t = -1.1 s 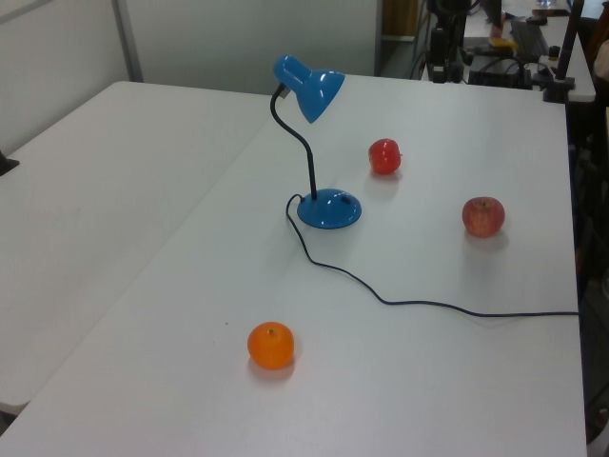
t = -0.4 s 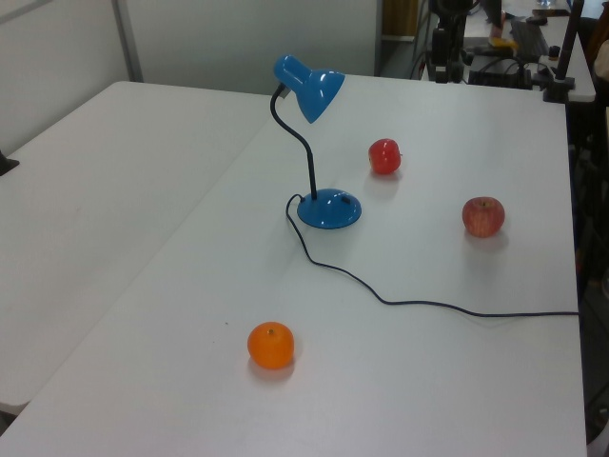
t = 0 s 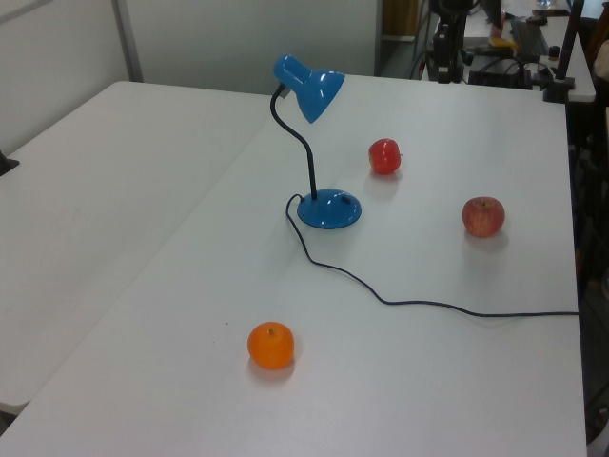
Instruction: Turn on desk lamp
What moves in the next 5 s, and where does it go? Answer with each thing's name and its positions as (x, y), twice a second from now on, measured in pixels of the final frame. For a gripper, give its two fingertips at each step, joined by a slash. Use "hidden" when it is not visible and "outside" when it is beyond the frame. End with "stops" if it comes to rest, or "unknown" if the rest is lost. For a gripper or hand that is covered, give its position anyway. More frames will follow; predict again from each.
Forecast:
gripper: (451, 69)/(444, 82) (447, 77)/(447, 77) (429, 96)/(429, 96) (413, 142)/(413, 142) (389, 178)/(389, 178) (361, 200)/(361, 200) (346, 194)/(346, 194) (341, 197)/(341, 197) (339, 198)/(339, 198) (341, 198)/(341, 198) (383, 189)/(383, 189)

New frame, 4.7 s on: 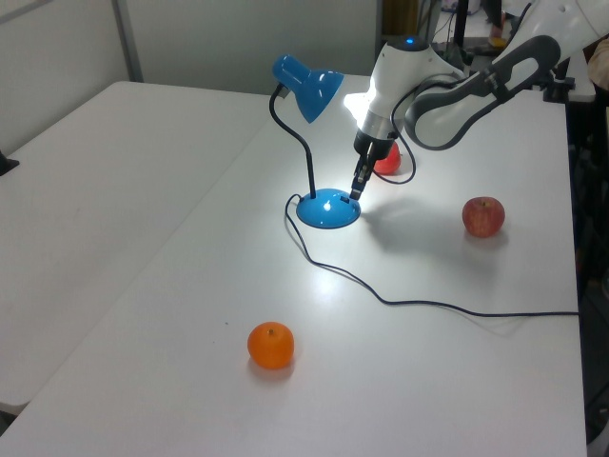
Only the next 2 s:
gripper: (355, 198)/(355, 198) (398, 171)/(398, 171) (428, 116)/(428, 116) (429, 89)/(427, 94) (441, 67)/(432, 87)

